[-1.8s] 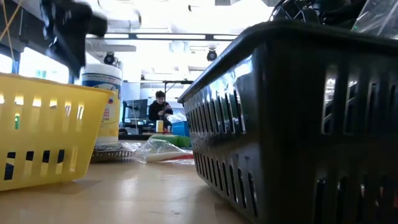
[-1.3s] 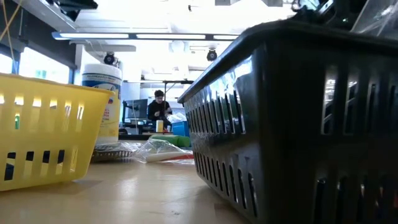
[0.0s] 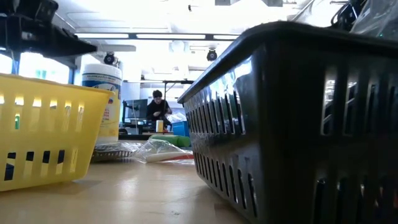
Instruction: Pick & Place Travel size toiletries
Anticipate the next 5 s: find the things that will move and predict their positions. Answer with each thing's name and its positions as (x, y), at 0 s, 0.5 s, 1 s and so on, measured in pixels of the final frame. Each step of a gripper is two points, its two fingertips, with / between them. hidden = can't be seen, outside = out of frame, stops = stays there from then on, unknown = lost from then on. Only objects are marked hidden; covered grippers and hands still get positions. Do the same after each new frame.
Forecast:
robot's left gripper: (97, 52)/(97, 52) (94, 64)/(94, 64) (97, 57)/(97, 57) (98, 57)/(98, 57) (99, 53)/(99, 53) (99, 53)/(99, 53) (99, 54)/(99, 54) (99, 54)/(99, 54) (99, 53)/(99, 53) (98, 50)/(98, 50) (103, 34)/(103, 34)
robot's right gripper: (295, 52)/(295, 52) (295, 55)/(295, 55) (292, 58)/(292, 59) (289, 62)/(289, 62) (256, 49)/(256, 49) (242, 103)/(239, 107) (240, 140)/(237, 144) (254, 181)/(250, 178) (235, 169)/(234, 169) (206, 94)/(206, 94) (201, 90)/(201, 90)

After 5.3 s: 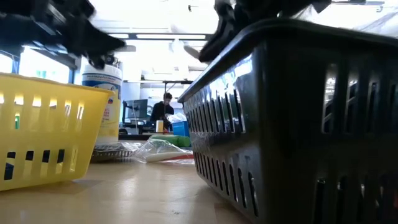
blue toothbrush in clear plastic bag: (199, 55) (198, 33) (193, 17) (175, 22) (172, 18) (170, 24) (170, 30) (169, 36) (139, 36) (145, 47) (174, 83)
robot's left gripper: (127, 46)/(126, 46) (179, 41)/(172, 24) (208, 28)/(197, 2) (219, 42)/(209, 17) (222, 38)/(213, 14) (221, 32)/(219, 28) (221, 35)/(221, 34) (197, 25)/(196, 24) (155, 16)/(155, 16) (156, 30)/(156, 30) (174, 69)/(174, 68)
robot's right gripper: (197, 74)/(196, 72) (192, 41)/(191, 38) (188, 38)/(187, 35) (186, 48)/(185, 44) (182, 46)/(181, 43) (182, 51)/(181, 47) (185, 34)/(180, 16) (234, 12)/(226, 11) (257, 29)/(256, 31) (280, 46)/(279, 46) (283, 47)/(282, 47)

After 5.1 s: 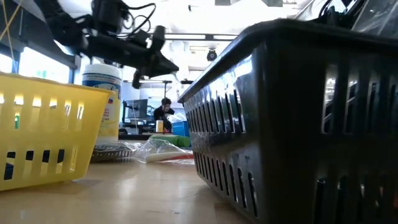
robot's left gripper: (179, 71)/(179, 70) (198, 91)/(198, 91) (199, 102)/(199, 102) (194, 107)/(197, 106) (196, 112)/(198, 111) (198, 112)/(201, 111) (195, 112)/(198, 112) (194, 117)/(197, 117) (196, 113)/(200, 112) (186, 118)/(201, 115) (186, 71)/(199, 70)
robot's right gripper: (283, 47)/(282, 47) (287, 45)/(287, 45) (289, 43)/(288, 44) (289, 43)/(288, 44) (289, 43)/(289, 43) (289, 43)/(289, 43) (289, 42)/(289, 42) (289, 40)/(289, 41) (291, 37)/(291, 37) stops

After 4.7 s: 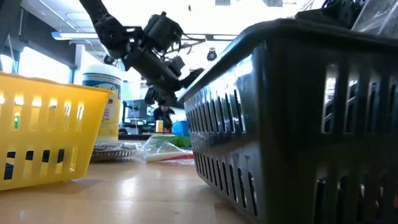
robot's left gripper: (186, 107)/(201, 104) (179, 26)/(184, 26) outside (98, 8)/(98, 8) (92, 23)/(92, 23) (91, 63)/(91, 63) (97, 63)/(97, 63) (98, 61)/(98, 61) (100, 58)/(100, 58) (100, 57)/(100, 57) (101, 53)/(101, 53)
robot's right gripper: (292, 35)/(292, 36) (292, 37)/(292, 37) (276, 43)/(275, 43) (278, 53)/(278, 53) (278, 59)/(278, 59) (279, 55)/(279, 55) (277, 62)/(277, 62) (272, 72)/(272, 72) (267, 74)/(267, 74) (268, 68)/(268, 68) (264, 64)/(264, 64)

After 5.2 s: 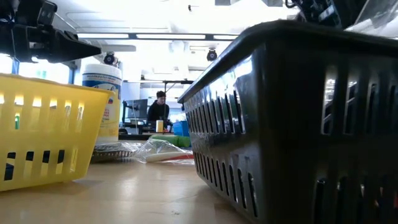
robot's right gripper: (262, 64)/(262, 64) (247, 97)/(244, 97) (275, 151)/(267, 143) (284, 168)/(278, 155) (281, 162)/(280, 161) (245, 117)/(245, 116) (268, 62)/(268, 62) (342, 48)/(342, 48) (388, 70)/(388, 70) outside (397, 102)/(393, 100)

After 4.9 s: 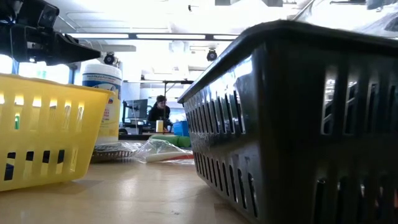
robot's left gripper: (100, 56)/(100, 56) (100, 56)/(100, 56) (100, 56)/(100, 56) (100, 56)/(100, 56) (101, 53)/(101, 53) (102, 42)/(102, 42) (103, 42)/(103, 42) (114, 40)/(114, 40) (117, 43)/(117, 43) (120, 45)/(120, 45) (119, 54)/(119, 54)
robot's right gripper: outside/(396, 101) (377, 100)/(370, 96) (312, 39)/(311, 40) outside outside (279, 26)/(279, 26) (282, 45)/(282, 45) (281, 46)/(281, 46) (281, 52)/(281, 52) (282, 55)/(282, 55) (285, 53)/(285, 53)

